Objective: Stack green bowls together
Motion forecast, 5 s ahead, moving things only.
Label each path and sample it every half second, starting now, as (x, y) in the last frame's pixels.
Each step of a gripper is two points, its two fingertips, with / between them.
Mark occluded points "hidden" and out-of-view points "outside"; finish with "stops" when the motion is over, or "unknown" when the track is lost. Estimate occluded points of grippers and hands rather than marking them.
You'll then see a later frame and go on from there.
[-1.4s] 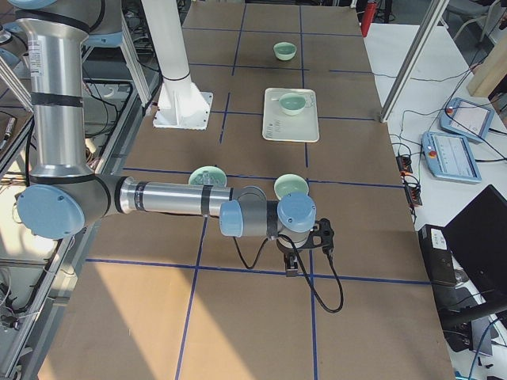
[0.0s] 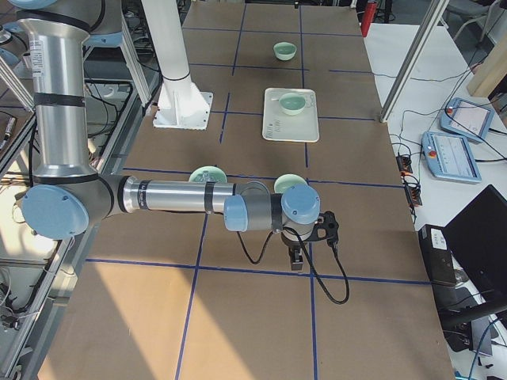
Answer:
light green bowl: (284, 51) (284, 51) (284, 51) (284, 51) (284, 50) (284, 48) (293, 43) (297, 46) (299, 52) (301, 57) (298, 71)
robot's left gripper: (296, 2)/(296, 8) (289, 19)/(290, 25) (282, 33)/(283, 39) (282, 42)/(283, 48) (282, 47)/(283, 49) (283, 45)/(283, 46) (291, 39)/(291, 39) (296, 38)/(297, 39) (298, 43)/(298, 43) (293, 61)/(293, 61) (288, 79)/(289, 80)
robot's right gripper: (291, 234)/(294, 262) (293, 231)/(297, 259) (294, 230)/(297, 257) (295, 225)/(299, 253) (297, 201)/(298, 227) (297, 183)/(297, 205) (292, 187)/(291, 208) (286, 195)/(286, 214) (284, 202)/(284, 206) (289, 197)/(289, 198) (296, 188)/(296, 190)

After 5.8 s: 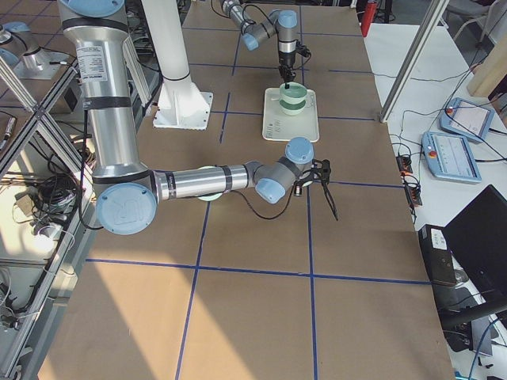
light green bowl: (299, 173) (300, 172) (300, 169) (301, 141) (301, 113) (300, 95) (296, 94) (294, 94) (293, 96) stops
robot's left gripper: (286, 89)/(287, 89) (287, 90)/(287, 90) (286, 84)/(293, 90) (291, 71)/(297, 78) (297, 52)/(301, 59) (299, 40)/(301, 48) (299, 35)/(301, 42) stops
robot's right gripper: (298, 186)/(298, 187) (298, 186)/(298, 187) (299, 184)/(299, 185) (308, 158)/(307, 159) (304, 124)/(303, 125) (295, 106)/(295, 107) (291, 102)/(291, 103) (291, 102)/(290, 103) (292, 102)/(292, 103) (293, 99)/(292, 105) (295, 93)/(293, 108)

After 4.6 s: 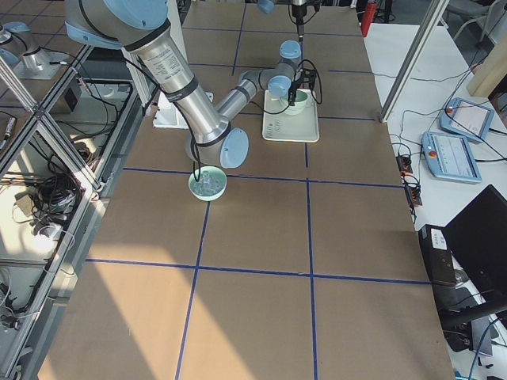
robot's left gripper: (299, 34)/(300, 42) (299, 34)/(300, 42) (299, 27)/(299, 35) (295, 9)/(294, 16) outside/(288, 4) outside/(283, 1) stops
robot's right gripper: (293, 98)/(292, 105) (295, 93)/(293, 109) (291, 106)/(290, 122) (289, 143)/(292, 161) (288, 194)/(295, 217) (284, 236)/(288, 262) (281, 252)/(284, 281) (285, 248)/(287, 278) stops

